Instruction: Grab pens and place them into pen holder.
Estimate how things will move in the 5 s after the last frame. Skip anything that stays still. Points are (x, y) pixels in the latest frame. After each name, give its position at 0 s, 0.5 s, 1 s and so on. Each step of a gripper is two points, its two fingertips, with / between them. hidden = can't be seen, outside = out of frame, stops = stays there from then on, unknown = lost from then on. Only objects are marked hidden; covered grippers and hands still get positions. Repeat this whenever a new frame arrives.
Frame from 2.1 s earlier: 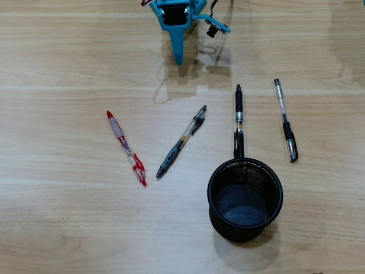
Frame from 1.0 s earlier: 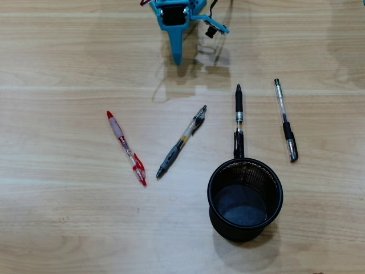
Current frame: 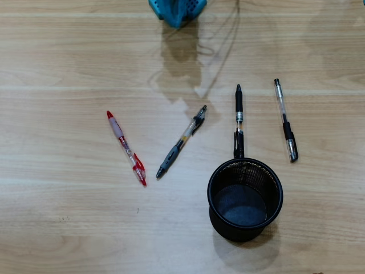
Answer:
red pen: (127, 148) (127, 148) (127, 148) (127, 148) (127, 148) (127, 148) (127, 148) (127, 148) (130, 146) (131, 139) (136, 124)
blue gripper: (176, 26)/(179, 27) (169, 36)/(175, 36) (162, 45)/(171, 45) (155, 55)/(167, 54) (127, 100)/(145, 98) (114, 130)/(138, 125) (111, 142)/(138, 134) (116, 147)/(139, 139) (126, 149)/(141, 142) (128, 143)/(136, 140) (130, 127)/(141, 125)

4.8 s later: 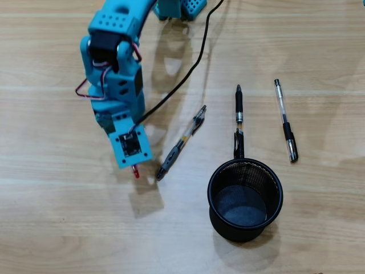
red pen: (124, 135) (154, 107) (195, 82) (251, 69) (269, 139) (260, 176) (252, 213) (258, 193) (246, 182) (242, 180) (242, 180)
blue gripper: (120, 138)/(129, 135) (145, 111)/(158, 110) (184, 89)/(199, 90) (241, 83)/(256, 81) (260, 146)/(275, 141) (251, 162)/(266, 159) (241, 179)/(256, 177) (233, 137)/(242, 137) (222, 88)/(227, 88) (213, 78)/(219, 78) (214, 95)/(220, 96)

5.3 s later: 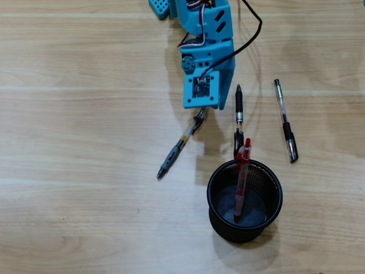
pen with grey grip: (181, 142) (181, 142) (181, 142) (181, 142) (181, 142) (186, 142) (180, 131) (173, 98) (206, 67) (238, 36) (254, 84)
blue gripper: (215, 108)/(222, 109) (186, 121)/(198, 122) (172, 129)/(189, 133) (171, 132)/(190, 137) (172, 142)/(190, 146) (181, 147)/(190, 148) (175, 136)/(184, 137) (167, 106)/(179, 107) (199, 68)/(214, 67) (232, 30)/(249, 26) (249, 82)/(265, 77)

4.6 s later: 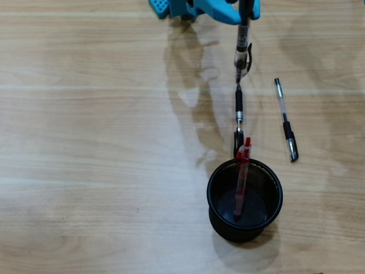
pen with grey grip: (244, 30) (257, 97) (270, 165) (269, 181) (265, 184) (244, 217) stops
blue gripper: (238, 23)/(255, 18) (251, 97)/(267, 91) (264, 170)/(278, 165) (263, 187)/(277, 182) (259, 190)/(273, 184) (242, 175)/(275, 164) (246, 83)/(254, 83) (258, 75)/(264, 75) (276, 68)/(281, 66) (267, 90)/(273, 88) (245, 115)/(256, 112)

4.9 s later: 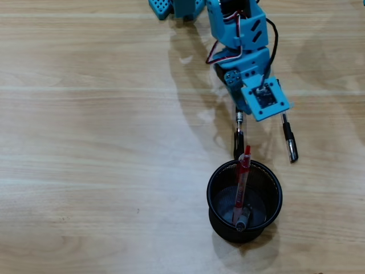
red pen: (241, 186) (241, 186) (241, 186) (241, 186) (241, 186) (241, 186) (241, 186) (241, 186) (244, 186) (247, 187) (249, 187)
black click pen: (239, 126) (239, 126) (240, 125) (243, 123) (245, 121) (268, 105) (289, 87) (283, 75) (268, 111) (253, 147) (238, 182)
blue gripper: (248, 114)/(257, 111) (233, 121)/(252, 116) (227, 124)/(249, 119) (233, 123)/(250, 119) (238, 122)/(251, 118) (257, 112)/(269, 108) (273, 101)/(288, 98) (271, 96)/(288, 92) (272, 117)/(286, 114) (272, 138)/(284, 136) (273, 159)/(282, 158)

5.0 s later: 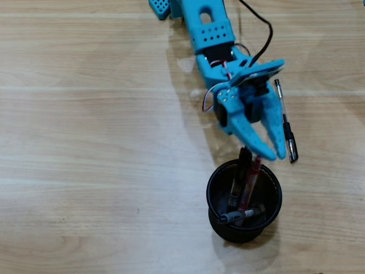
clear capped pen: (286, 120) (286, 120) (286, 120) (286, 120) (286, 120) (286, 120) (286, 120) (286, 120) (287, 120) (293, 119) (305, 117)
blue gripper: (273, 159)/(282, 158) (271, 124)/(279, 123) (270, 89)/(275, 88) (268, 54)/(272, 53) (293, 59)/(297, 57) (295, 86)/(300, 84) (285, 100)/(293, 97) (280, 116)/(294, 109) (280, 125)/(294, 118) (289, 123)/(298, 119) (300, 122)/(310, 117)

